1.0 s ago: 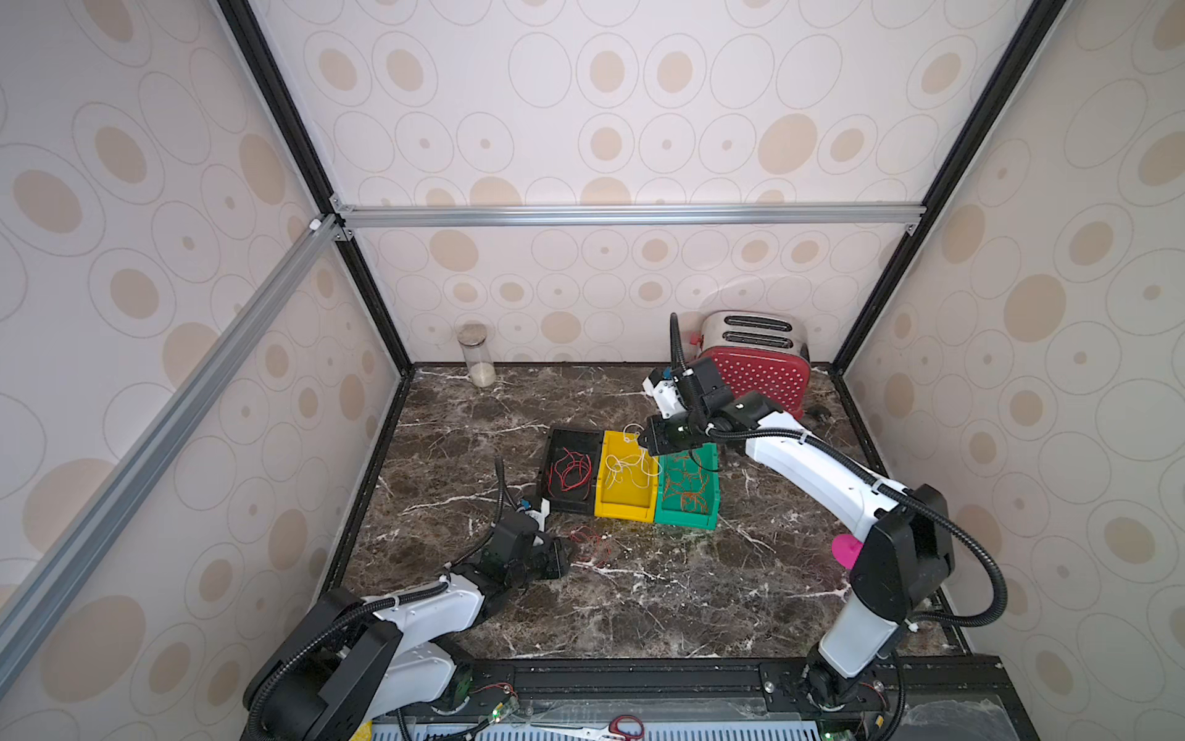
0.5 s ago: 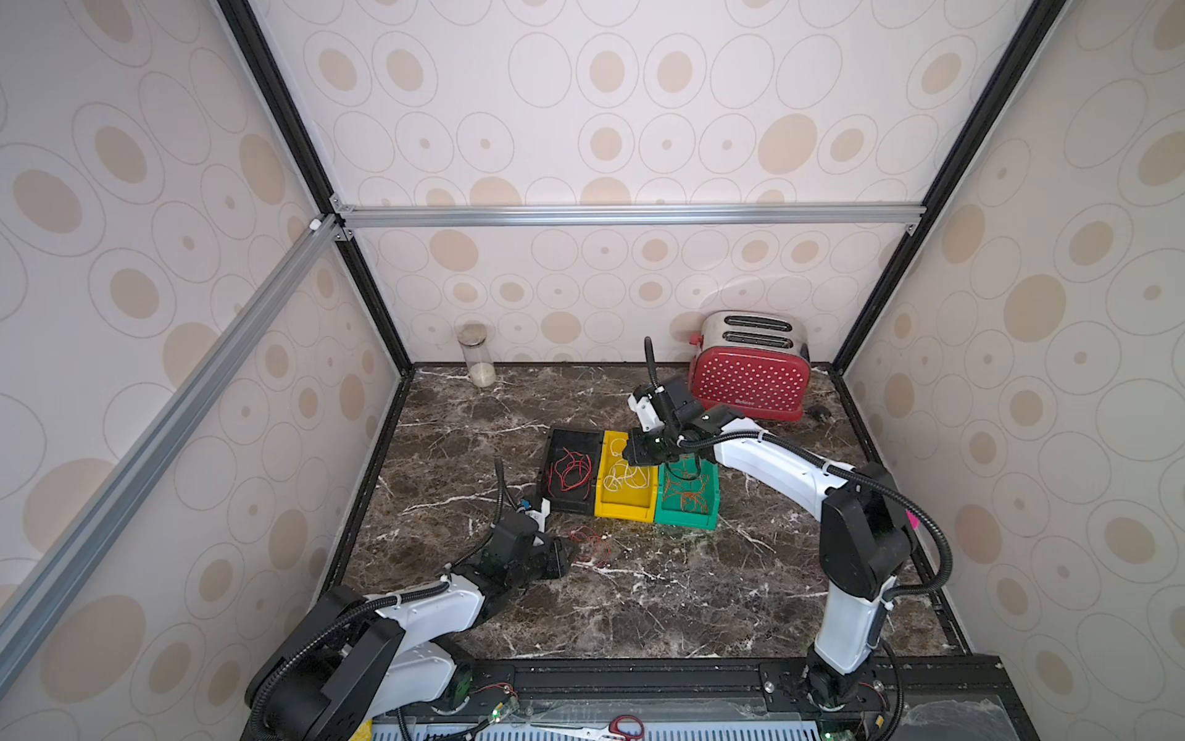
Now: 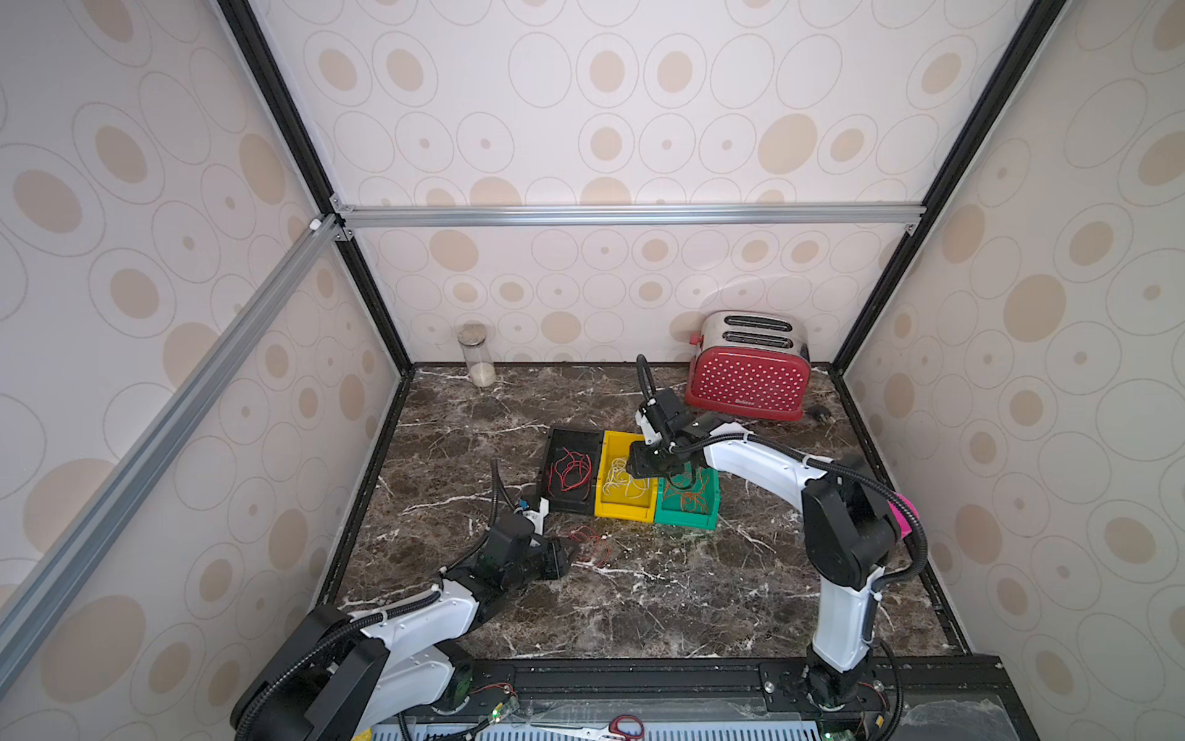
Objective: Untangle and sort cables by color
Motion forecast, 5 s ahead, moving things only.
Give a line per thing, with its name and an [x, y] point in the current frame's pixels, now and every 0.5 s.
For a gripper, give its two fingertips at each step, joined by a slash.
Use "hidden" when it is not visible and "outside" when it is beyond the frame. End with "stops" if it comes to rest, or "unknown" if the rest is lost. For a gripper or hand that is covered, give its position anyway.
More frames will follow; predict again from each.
red cable: [585, 539] [585, 539] [585, 539] [581, 539] [581, 539] [593, 545] [604, 563] [601, 560] [592, 519] [582, 479] [565, 465]
robot's right gripper: [627, 469]/[642, 468] [624, 476]/[643, 472] [596, 544]/[612, 536] [595, 552]/[606, 546] [602, 547]/[602, 547] [624, 532]/[624, 532] [625, 539]/[625, 539] [637, 502]/[637, 502] [651, 467]/[651, 467] [620, 420]/[620, 420] [577, 385]/[577, 385]

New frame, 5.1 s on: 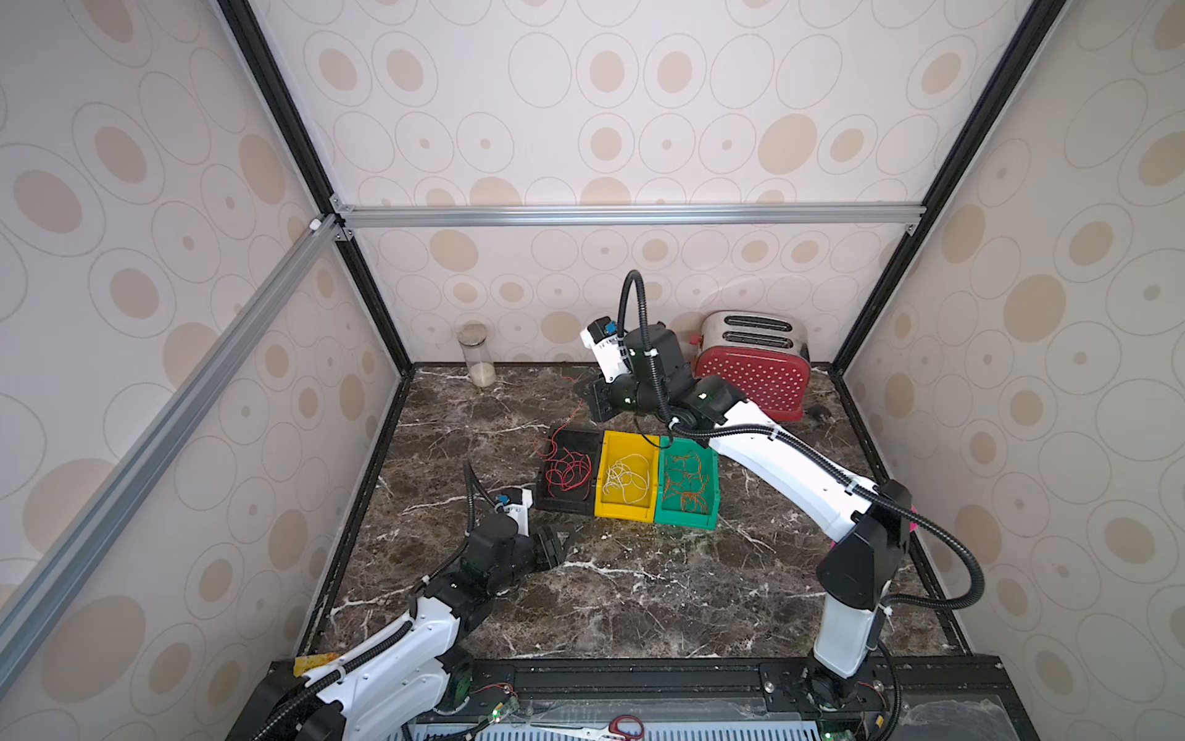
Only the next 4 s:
robot's left gripper: [555, 538]/[574, 531] [553, 540]/[572, 533] [551, 543]/[570, 536] [550, 544]/[569, 536] [549, 543]/[568, 536] [548, 543]/[568, 535] [546, 526]/[567, 519] [492, 457]/[529, 446] [457, 462]/[498, 453]
robot's right gripper: [576, 389]/[576, 389] [579, 414]/[579, 414] [600, 436]/[600, 436] [608, 427]/[608, 427] [568, 451]/[568, 451] [566, 460]/[581, 449] [576, 423]/[600, 410] [704, 443]/[739, 438] [760, 478]/[804, 481]

